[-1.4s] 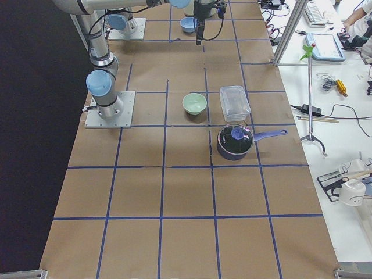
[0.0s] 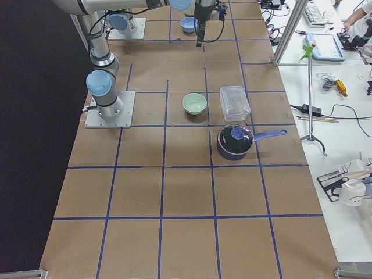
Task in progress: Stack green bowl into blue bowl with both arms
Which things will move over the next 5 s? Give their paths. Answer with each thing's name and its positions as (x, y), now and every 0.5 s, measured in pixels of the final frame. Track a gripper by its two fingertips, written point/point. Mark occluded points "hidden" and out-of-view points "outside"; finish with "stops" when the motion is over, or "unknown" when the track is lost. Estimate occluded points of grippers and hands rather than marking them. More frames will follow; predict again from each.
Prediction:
green bowl: (194, 103) (194, 103) (194, 103) (194, 103) (194, 103) (194, 103) (194, 103) (197, 99) (201, 93) (204, 85) (202, 74)
blue bowl: (189, 24) (189, 24) (189, 24) (189, 24) (189, 25) (190, 25) (196, 29) hidden hidden hidden hidden
robot's left gripper: outside outside (189, 10)/(188, 17) (188, 23)/(188, 30) (187, 27)/(188, 32) (188, 30)/(188, 31) (195, 32)/(195, 32) (204, 46)/(203, 46) (206, 57)/(205, 58) (202, 62)/(201, 64) (207, 46)/(203, 54)
robot's right gripper: (199, 36)/(199, 47) (202, 51)/(202, 64) (197, 71)/(198, 86) (193, 90)/(194, 104) (192, 101)/(191, 114) (193, 106)/(192, 119) (192, 109)/(192, 119) (193, 114)/(193, 115) (199, 109)/(199, 110) (204, 93)/(204, 94) (201, 77)/(201, 78)

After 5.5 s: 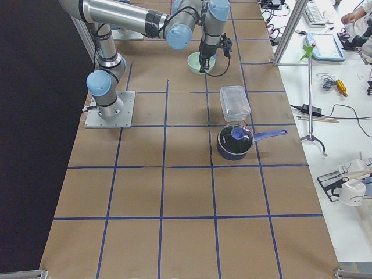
green bowl: (201, 63) (203, 51) (204, 40) (207, 46) (206, 51) (205, 55) stops
robot's left gripper: (202, 6)/(200, 14) outside stops
robot's right gripper: (202, 71)/(202, 72) (205, 57)/(205, 58) (203, 45)/(203, 46) (205, 52)/(205, 52) (206, 57)/(206, 57) (204, 59)/(204, 60) (204, 57)/(203, 62) (210, 42)/(209, 53) (207, 33)/(207, 44) (202, 34)/(201, 45) (199, 37)/(198, 48)

